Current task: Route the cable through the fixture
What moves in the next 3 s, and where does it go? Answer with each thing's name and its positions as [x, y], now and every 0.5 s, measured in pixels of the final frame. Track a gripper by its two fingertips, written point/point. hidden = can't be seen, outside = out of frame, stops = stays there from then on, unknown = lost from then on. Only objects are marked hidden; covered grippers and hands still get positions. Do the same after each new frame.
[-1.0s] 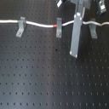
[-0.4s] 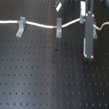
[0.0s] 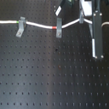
white cable: [54, 27] [55, 25] [56, 26] [56, 27] stops
robot gripper: [81, 23]/[81, 20] [84, 22]/[83, 19] [88, 22]/[86, 20] [87, 23]/[85, 21] [86, 27]/[85, 24] [85, 30]/[84, 27] [84, 32]/[83, 29]

